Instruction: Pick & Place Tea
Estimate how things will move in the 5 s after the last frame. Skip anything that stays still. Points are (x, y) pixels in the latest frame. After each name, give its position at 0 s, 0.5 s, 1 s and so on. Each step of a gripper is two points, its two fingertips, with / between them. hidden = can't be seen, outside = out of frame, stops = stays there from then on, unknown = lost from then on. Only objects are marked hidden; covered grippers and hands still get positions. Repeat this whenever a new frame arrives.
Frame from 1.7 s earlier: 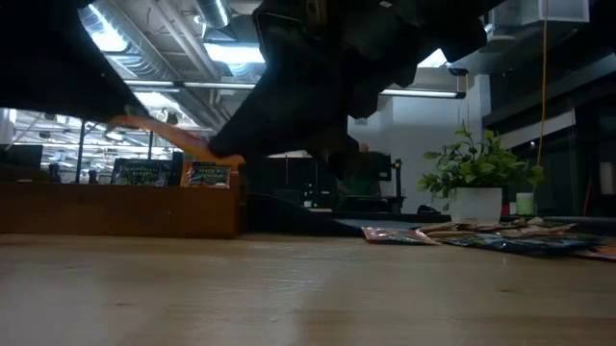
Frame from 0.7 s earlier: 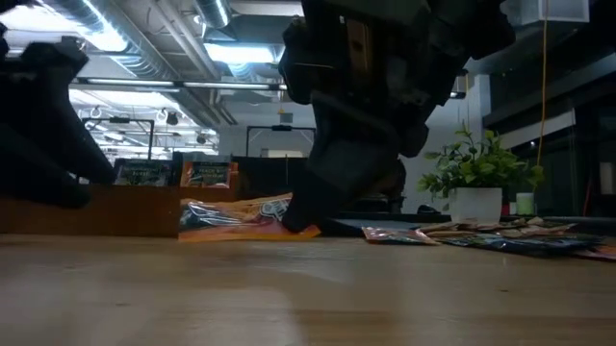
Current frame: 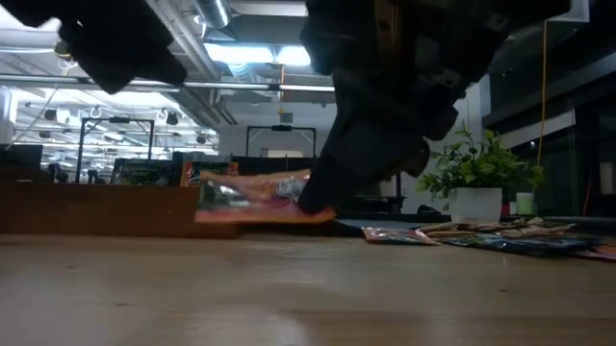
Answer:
orange tea packet: (263, 197) (263, 159) (260, 131) (249, 116) (239, 108) (236, 110) (223, 117) (204, 109) (196, 127) (194, 151) (199, 172)
robot's left gripper: (185, 75)/(172, 45) (202, 95)/(197, 71) (228, 115)/(231, 87) (228, 120)/(233, 89) (227, 109)/(228, 97) (225, 102)/(225, 102) (208, 108)/(208, 108) (186, 97)/(186, 97) (190, 126)/(190, 126) (186, 141)/(186, 141) (192, 152)/(192, 152)
robot's right gripper: (309, 210)/(309, 210) (308, 174)/(308, 174) (291, 146)/(292, 146) (271, 122)/(272, 122) (268, 122)/(269, 122) (262, 127)/(275, 130) (273, 149)/(285, 150) (363, 189)/(369, 184) (424, 178)/(430, 170) (433, 175)/(439, 167) (431, 174)/(437, 166)

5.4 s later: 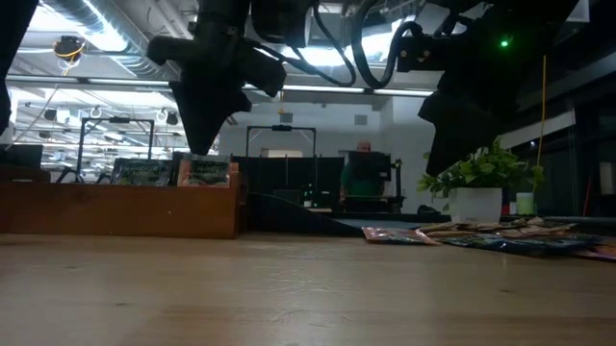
orange tea packet: (398, 236) (398, 236) (397, 236) (397, 236) (360, 242) (330, 246) stops
robot's left gripper: (199, 154)/(193, 153) (201, 137)/(196, 135) (246, 103)/(236, 97) (264, 136)/(260, 133) (280, 141)/(281, 139) (280, 140)/(279, 135) (285, 200)/(285, 201) (294, 239)/(294, 240) (293, 243)/(293, 243) (294, 243)/(294, 243) (301, 238)/(301, 238)
robot's right gripper: (431, 174)/(437, 166) (408, 172)/(415, 166) (398, 188)/(407, 183) (397, 243)/(407, 240) (330, 218)/(342, 227) (365, 218)/(371, 223) (378, 237)/(382, 239) (392, 243)/(395, 245) (404, 245)/(408, 244) (393, 254)/(395, 254) (382, 252)/(381, 250)

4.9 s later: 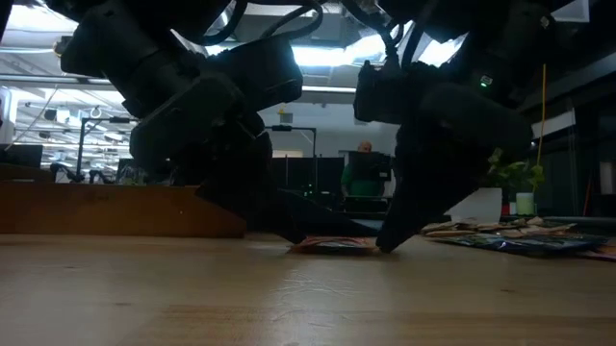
orange tea packet: (334, 245) (325, 244) (316, 243) (306, 243) (300, 241) (291, 241) (278, 243) (266, 245) (265, 246) (267, 245) (270, 242)
robot's left gripper: (301, 237)/(301, 237) (303, 237)/(303, 237) (307, 237)/(307, 237) (306, 238)/(306, 238) (307, 225)/(307, 225) (286, 216)/(286, 216) (279, 222)/(279, 222) (247, 241)/(247, 241) (240, 245)/(240, 245) (257, 237)/(257, 237) (265, 232)/(265, 232)
robot's right gripper: (382, 252)/(382, 251) (366, 244)/(364, 236) (343, 228)/(346, 223) (331, 252)/(338, 245) (340, 264)/(345, 260) (346, 267)/(347, 267) (318, 252)/(318, 252) (304, 218)/(310, 224) (326, 235)/(338, 244) (309, 239)/(323, 250) (297, 230)/(305, 236)

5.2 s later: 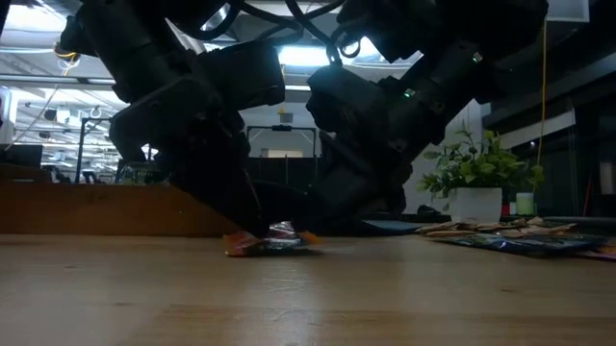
orange tea packet: (271, 239) (280, 241) (271, 235) (256, 222) (261, 211) (276, 178) (278, 61) (276, 8) (270, 10) (262, 9) (267, 26)
robot's left gripper: (265, 232)/(265, 232) (270, 195)/(270, 195) (246, 206)/(248, 202) (245, 210)/(246, 200) (242, 206)/(241, 205) (272, 161)/(272, 160) (258, 48)/(258, 47) (260, 12)/(260, 11) (259, 7)/(259, 6) (259, 2)/outside (259, 19)/(258, 12)
robot's right gripper: (295, 228)/(298, 230) (303, 235)/(304, 235) (293, 223)/(293, 223) (278, 202)/(278, 202) (279, 201)/(282, 203) (327, 152)/(330, 157) (301, 89)/(306, 98) (255, 13)/(266, 38) (261, 9)/(277, 33) (268, 16)/(269, 17) (271, 44)/(271, 45)

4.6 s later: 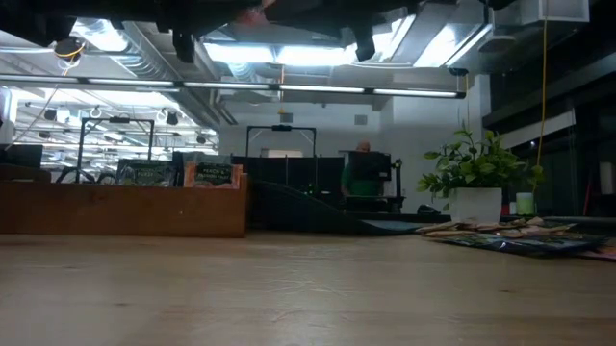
orange tea packet: (260, 8) (269, 31) (272, 64) (271, 61) (269, 58) (268, 48) (266, 26) (256, 5) (253, 1) (249, 6) (261, 44)
robot's left gripper: (259, 0)/outside (258, 29)/(256, 18) (255, 66)/(248, 39) (265, 57)/(258, 31) (275, 63)/(271, 45) (271, 44)/(271, 43) (259, 20)/(259, 20) outside outside outside (249, 27)/(240, 3)
robot's right gripper: (269, 18)/(270, 20) (271, 49)/(271, 50) (287, 82)/(287, 82) (287, 81)/(287, 82) (284, 75)/(284, 76) (284, 76)/(285, 77) (285, 71)/(292, 92) outside/(264, 25) outside/(258, 3) (258, 12)/(259, 13) (280, 80)/(280, 80)

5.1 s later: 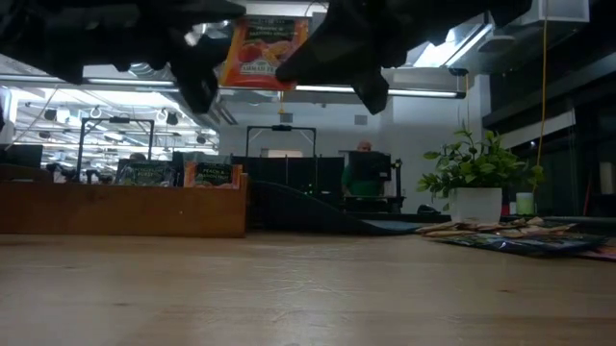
orange tea packet: (265, 53) (264, 54) (265, 63) (252, 91) (214, 128) (212, 159) (211, 188) (212, 194) stops
dark foil tea packet: (472, 240) (472, 240) (472, 240) (472, 240) (472, 240) (472, 240) (472, 240) (472, 240) (472, 240) (463, 241) (427, 242)
robot's left gripper: (254, 39)/(245, 13) (274, 36)/(267, 14) (269, 40)/(269, 39) (242, 65)/(242, 65) (206, 111)/(206, 111) (216, 142)/(216, 142) (216, 145)/(217, 142) (221, 133)/(221, 124) (241, 100)/(238, 91) (238, 92)/(235, 85) (232, 95)/(229, 88)
robot's right gripper: (280, 80)/(280, 80) (279, 81)/(279, 82) (279, 82)/(279, 82) (322, 145)/(329, 153) (320, 144)/(330, 151) (319, 142)/(329, 150) (319, 142)/(329, 150) (325, 149)/(335, 156) (416, 206)/(420, 207) (473, 227)/(473, 227) (410, 243)/(412, 243)

